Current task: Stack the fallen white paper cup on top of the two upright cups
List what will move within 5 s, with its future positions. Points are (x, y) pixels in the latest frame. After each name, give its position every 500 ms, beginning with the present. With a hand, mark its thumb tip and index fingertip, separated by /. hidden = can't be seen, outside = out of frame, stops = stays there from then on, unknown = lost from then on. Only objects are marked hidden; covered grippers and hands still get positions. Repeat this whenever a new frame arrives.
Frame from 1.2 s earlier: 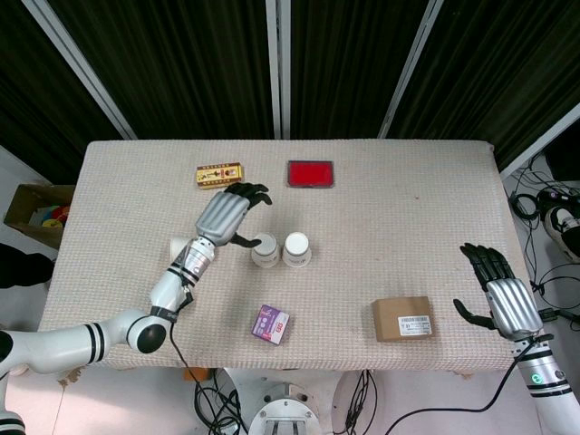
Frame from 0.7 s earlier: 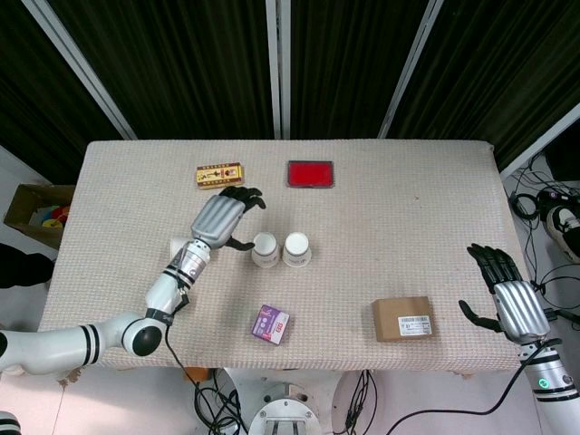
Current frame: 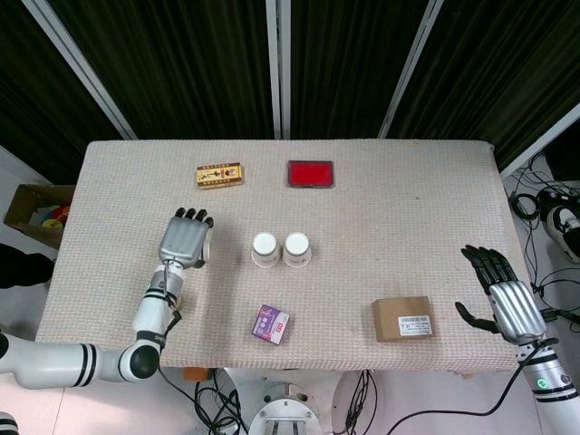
white paper cup: (188, 249) (188, 249) (188, 249) (192, 243) (213, 232) (249, 228) (278, 232) stops
left robot hand: (201, 260)/(212, 225) (205, 251)/(212, 227) (202, 250)/(207, 228) (201, 249)/(204, 223) (216, 248)/(217, 213) (258, 242)/(254, 209) (285, 245)/(282, 214) stops
right robot hand: (457, 303)/(461, 249) (458, 304)/(463, 251) (460, 306)/(466, 252) (461, 306)/(468, 253) (464, 304)/(471, 250) (473, 298)/(480, 244) stops

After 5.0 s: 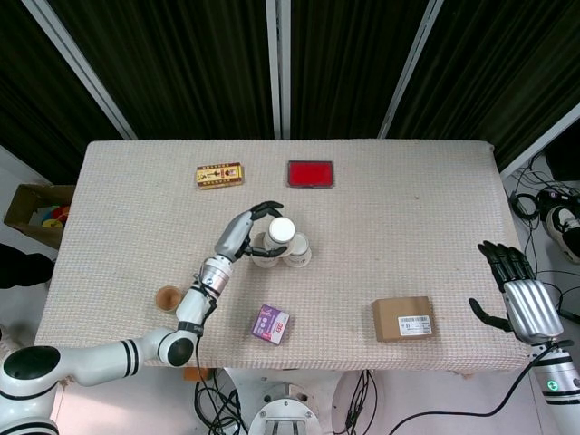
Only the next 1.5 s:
left robot hand: (286, 247)/(282, 217) (285, 248)/(286, 215) (260, 241)/(256, 185) (113, 243)/(104, 198)

